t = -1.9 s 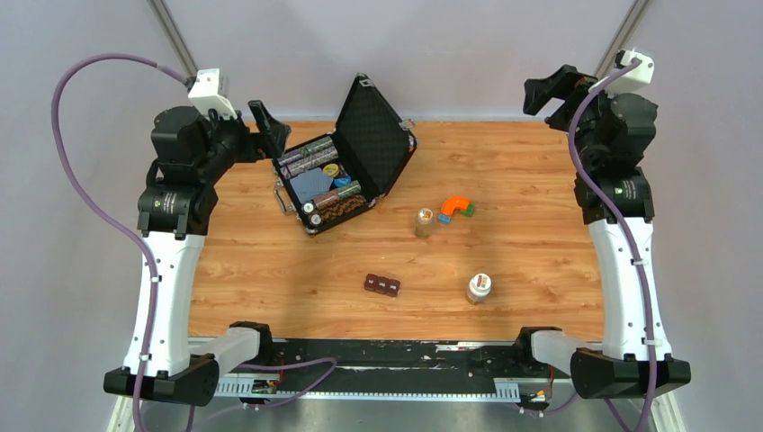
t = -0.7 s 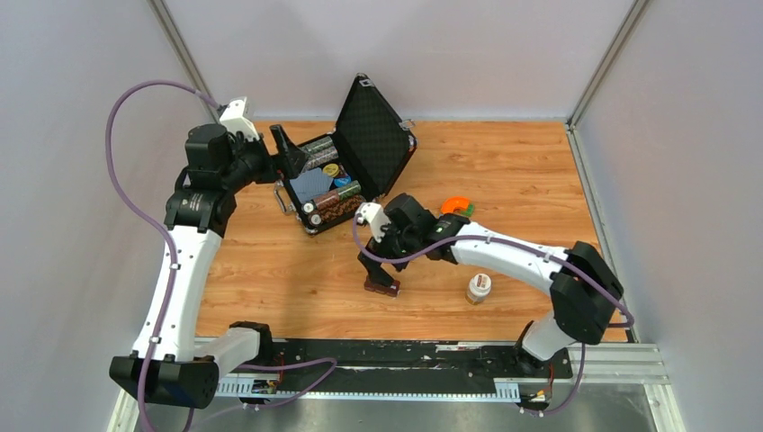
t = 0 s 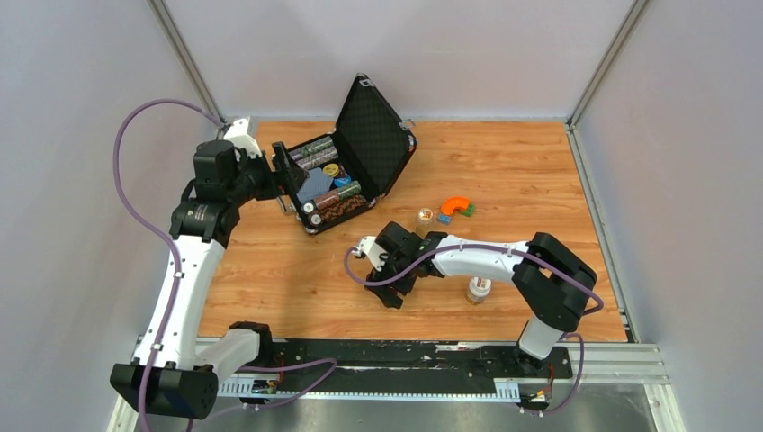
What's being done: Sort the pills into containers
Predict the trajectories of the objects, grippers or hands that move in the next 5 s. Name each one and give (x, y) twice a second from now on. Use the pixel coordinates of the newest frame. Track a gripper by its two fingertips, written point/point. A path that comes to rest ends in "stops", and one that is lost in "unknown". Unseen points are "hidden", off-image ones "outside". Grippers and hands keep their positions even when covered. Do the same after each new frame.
brown pill organizer: hidden hidden (371, 249) (363, 241) (357, 238) (356, 224) (354, 182) (353, 153) (352, 153) (363, 160) (374, 182)
robot's left gripper: (275, 178)/(306, 173) (278, 192)/(307, 185) (321, 230)/(342, 220) (344, 229)/(360, 223) (357, 236)/(365, 232) (362, 227)/(365, 224) (351, 176)/(354, 173) (345, 151)/(345, 148) (344, 153)/(344, 149) (342, 165)/(345, 151) (349, 165)/(361, 174)
robot's right gripper: (387, 305)/(397, 282) (388, 291)/(395, 278) (376, 263)/(386, 253) (367, 254)/(377, 243) (366, 252)/(373, 239) (360, 245)/(381, 220) (375, 184)/(396, 183) (366, 157)/(372, 164) (361, 149)/(364, 154) (366, 152)/(367, 154) (386, 181)/(388, 179)

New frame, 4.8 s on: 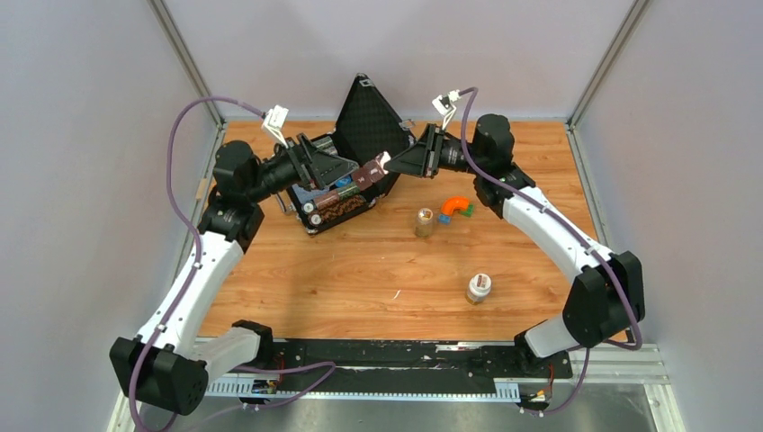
brown pill organizer: (372, 171) (377, 204) (375, 222) (374, 227) (373, 227) (368, 218) (356, 195) (346, 176) (346, 178) (349, 189) (349, 188)
robot's left gripper: (342, 163)/(356, 163) (367, 195)/(372, 204) (376, 214)/(377, 216) (377, 218)/(377, 219) (378, 224)/(378, 225) (378, 216)/(380, 216) (358, 187)/(362, 184) (350, 181)/(355, 177) (350, 186)/(354, 182) (347, 189)/(359, 177) (352, 189)/(357, 185)
robot's right gripper: (384, 165)/(386, 165) (388, 198)/(389, 196) (382, 212)/(383, 210) (381, 214)/(382, 212) (380, 212)/(381, 210) (376, 203)/(393, 195) (367, 194)/(395, 187) (344, 206)/(374, 197) (346, 198)/(360, 193) (349, 206)/(362, 200) (350, 206)/(361, 199)

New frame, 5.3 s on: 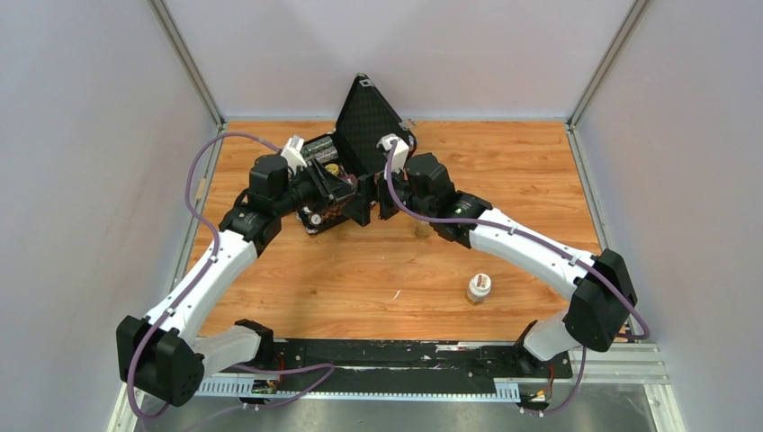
brown pill organizer: (349, 187) (350, 190) (351, 191) (352, 191) (354, 192) (355, 193) (355, 194) (359, 205) (371, 235) (373, 255) (372, 264)
robot's left gripper: (353, 192)/(357, 188) (351, 197)/(356, 193) (352, 197)/(357, 193) (351, 191)/(355, 188) (353, 188)/(356, 185) (352, 188)/(356, 185) (354, 191)/(357, 189) (346, 196)/(361, 188) (326, 208)/(348, 195) (321, 213)/(345, 202) (318, 216)/(343, 205)
robot's right gripper: (342, 209)/(368, 196) (345, 210)/(369, 199) (350, 209)/(362, 204) (360, 204)/(375, 197) (376, 199)/(385, 198) (372, 200)/(389, 196) (372, 202)/(376, 200) (376, 202)/(377, 202) (388, 236)/(389, 236) (384, 259)/(385, 259) (384, 259)/(397, 259)

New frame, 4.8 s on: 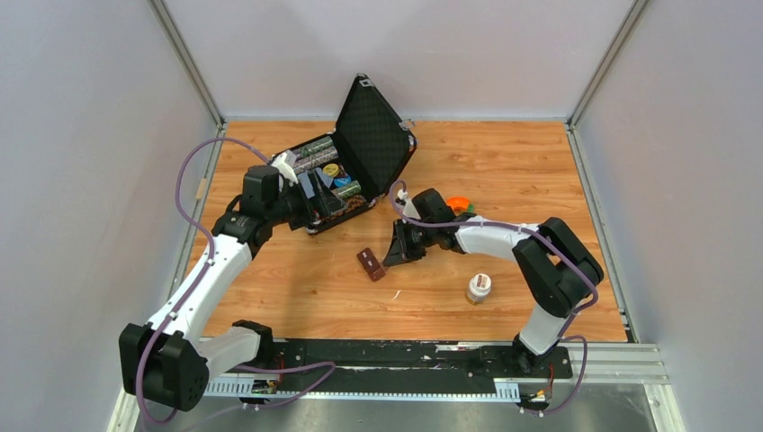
clear pill bottle: hidden hidden (424, 222) (424, 222) (423, 222) (410, 224) (388, 224) (386, 218) (383, 213) (382, 204) (384, 190)
robot's left gripper: (320, 215)/(344, 204) (316, 219)/(339, 210) (310, 234)/(334, 226) (305, 224)/(330, 216) (316, 216)/(340, 212) (351, 206)/(371, 213) (381, 199)/(392, 219) (391, 214)/(396, 237) (391, 215)/(395, 231) (389, 213)/(394, 228) (388, 194)/(397, 207)
robot's right gripper: (385, 262)/(387, 262) (382, 244)/(399, 244) (401, 210)/(433, 215) (414, 219)/(440, 220) (418, 217)/(434, 217) (413, 213)/(427, 213) (398, 218)/(408, 216) (395, 214)/(403, 210) (390, 210)/(398, 207) (385, 205)/(404, 201) (382, 176)/(397, 177)

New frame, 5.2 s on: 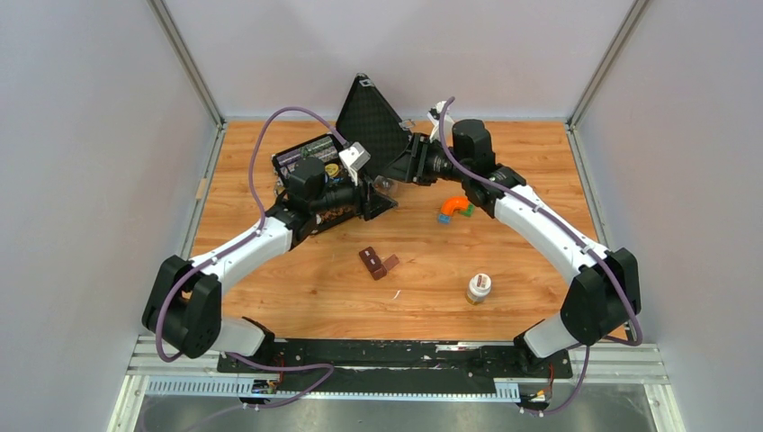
robot's right gripper: (383, 171)/(393, 173) (391, 186)/(394, 181) (386, 164)/(411, 160) (388, 159)/(404, 164) (385, 163)/(396, 162) (385, 181)/(399, 163) (389, 161)/(407, 161) (386, 170)/(405, 174) (386, 172)/(395, 173) (387, 175)/(394, 174) (391, 189)/(394, 180)

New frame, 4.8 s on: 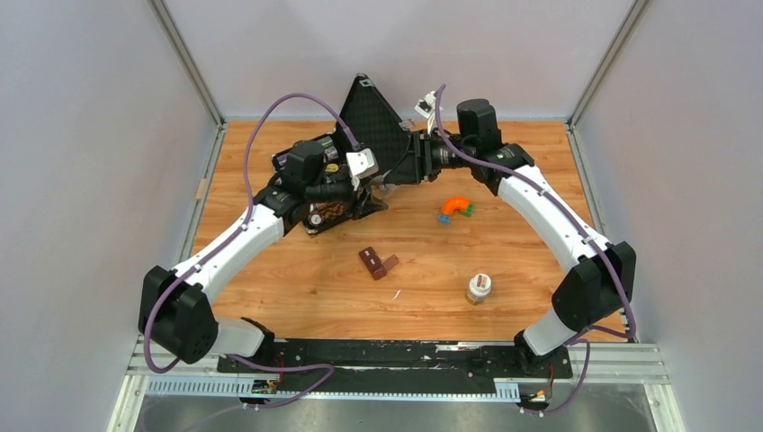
clear pill bottle: (383, 186) (387, 183) (391, 174) (391, 173) (389, 175) (389, 177) (386, 175) (385, 178) (386, 179) (388, 174) (387, 172)
robot's left gripper: (381, 188)/(387, 206) (389, 193)/(392, 211) (389, 178)/(397, 193) (391, 174)/(399, 189) (394, 194)/(399, 209) (387, 183)/(394, 199) stops
robot's right gripper: (386, 179)/(393, 176) (388, 184)/(404, 165) (392, 156)/(410, 164) (391, 156)/(401, 161) (395, 178)/(402, 173) (389, 159)/(407, 165) (384, 157)/(401, 167) (379, 162)/(395, 171) (384, 168)/(403, 176) (399, 174)/(417, 182) (396, 171)/(411, 174)

